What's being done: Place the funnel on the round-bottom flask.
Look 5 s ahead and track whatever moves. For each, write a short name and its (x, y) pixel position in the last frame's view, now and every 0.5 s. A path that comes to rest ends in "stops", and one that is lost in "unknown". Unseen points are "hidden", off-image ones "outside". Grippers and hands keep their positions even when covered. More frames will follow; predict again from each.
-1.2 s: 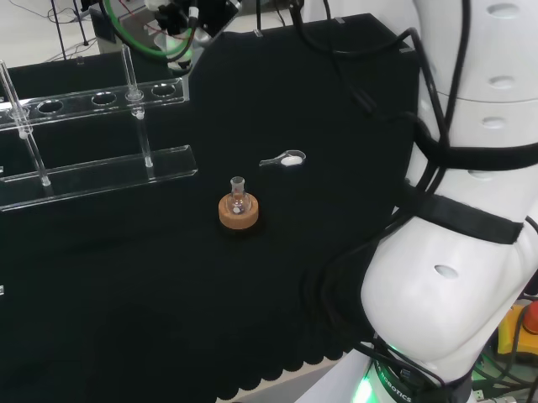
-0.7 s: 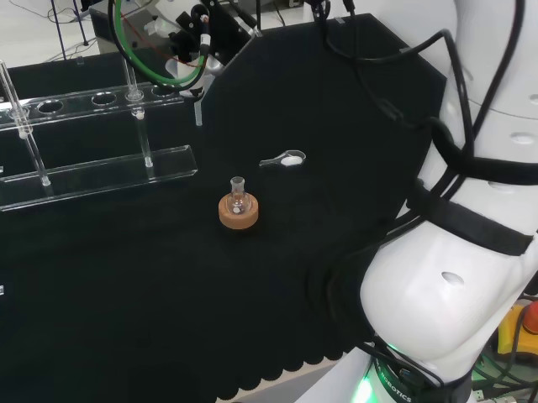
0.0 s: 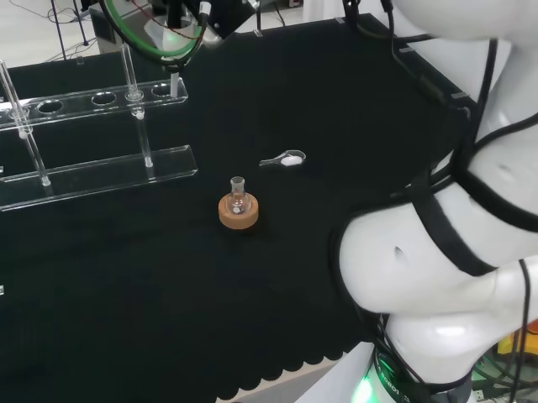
white plastic funnel: (171, 45) (206, 66) (236, 99) hidden hidden hidden hidden hidden (240, 151) hidden hidden
robot's hand: (168, 38) (205, 61) (232, 95) (221, 127) (227, 137) (225, 135) (227, 134) (231, 135) (234, 138) (233, 140) (233, 144)

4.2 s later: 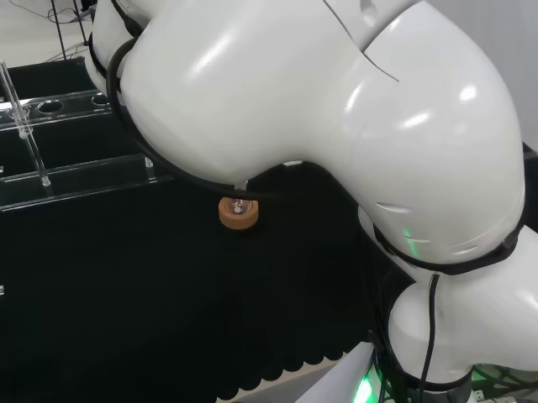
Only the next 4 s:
robot's hand: (233, 138) (234, 142) (232, 145) (231, 146) (231, 146) (231, 148) (231, 149) (229, 149) (218, 145)

